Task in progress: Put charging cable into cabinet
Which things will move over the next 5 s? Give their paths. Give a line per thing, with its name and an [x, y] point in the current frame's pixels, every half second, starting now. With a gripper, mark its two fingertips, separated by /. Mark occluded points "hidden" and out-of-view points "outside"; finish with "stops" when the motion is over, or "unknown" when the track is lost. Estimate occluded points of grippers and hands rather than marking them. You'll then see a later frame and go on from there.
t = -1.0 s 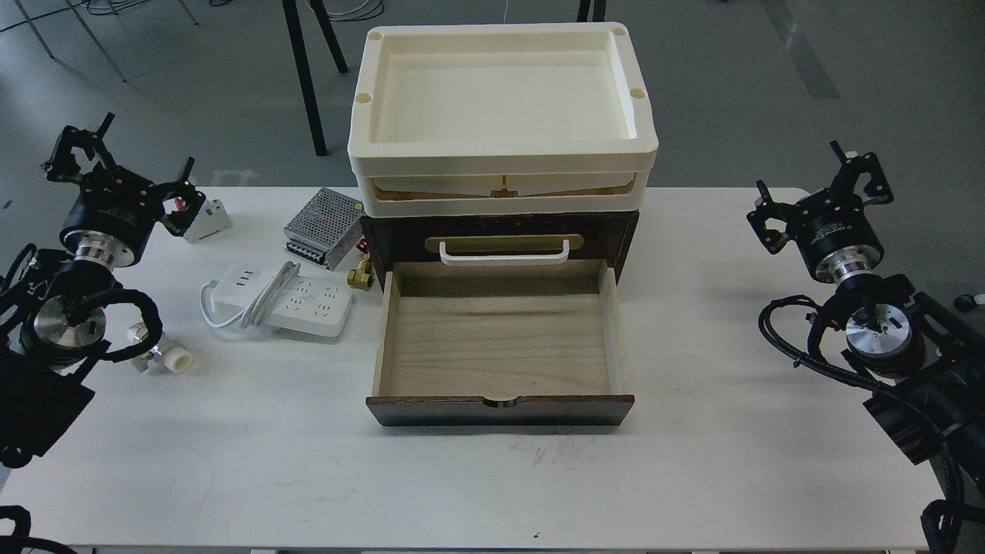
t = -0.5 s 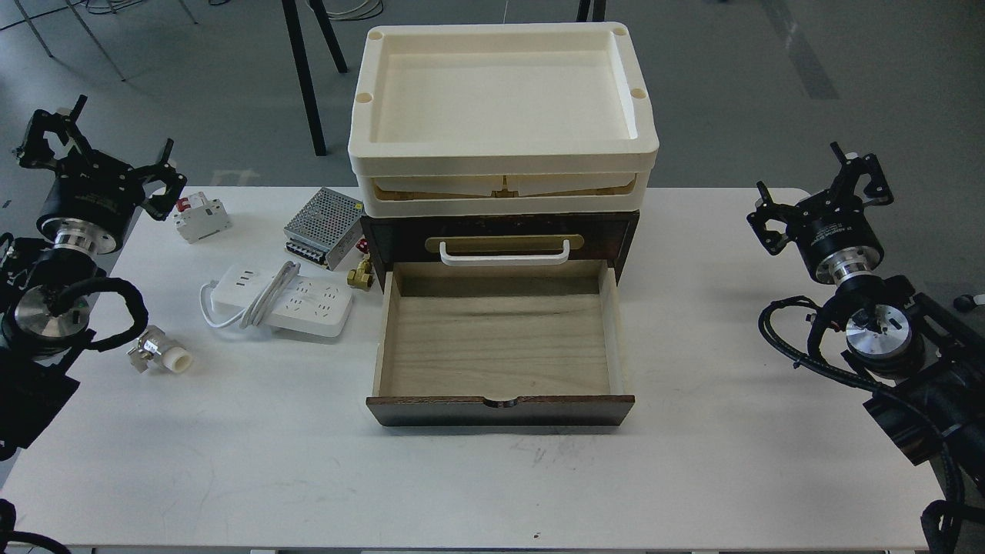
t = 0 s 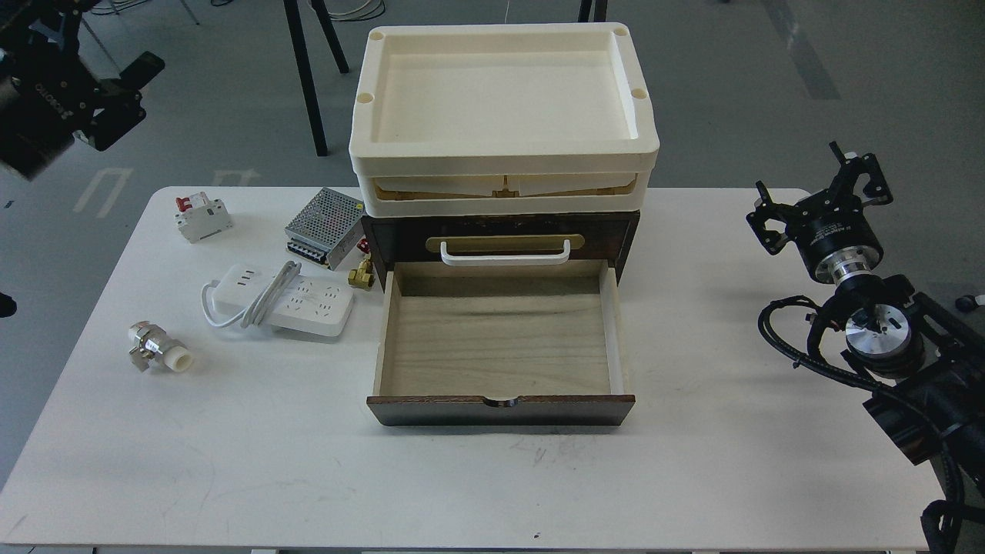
white power strip with coiled cable: [282, 300] [282, 300] [282, 300] [275, 289] [220, 195] [181, 71] [408, 182] [612, 327] [556, 343] [511, 327] [485, 344]
robot's left gripper: outside/[163, 62] [283, 225]/[240, 213] [309, 281]/[264, 265] [285, 285]/[273, 281] [259, 252]/[256, 252] [145, 56]/[140, 54] outside [598, 293]/[594, 287] [539, 327]/[534, 323] [495, 306]/[488, 302] [471, 304]/[458, 300]

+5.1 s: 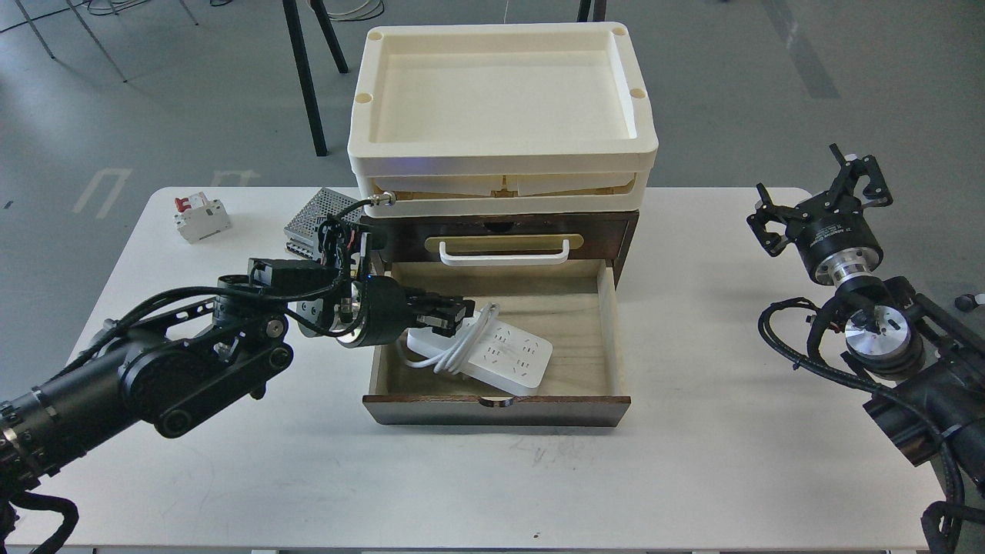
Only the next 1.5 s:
robot's left gripper: [474, 309]/[455, 302] [527, 277]/[480, 265] outside [78, 63]/[160, 109]

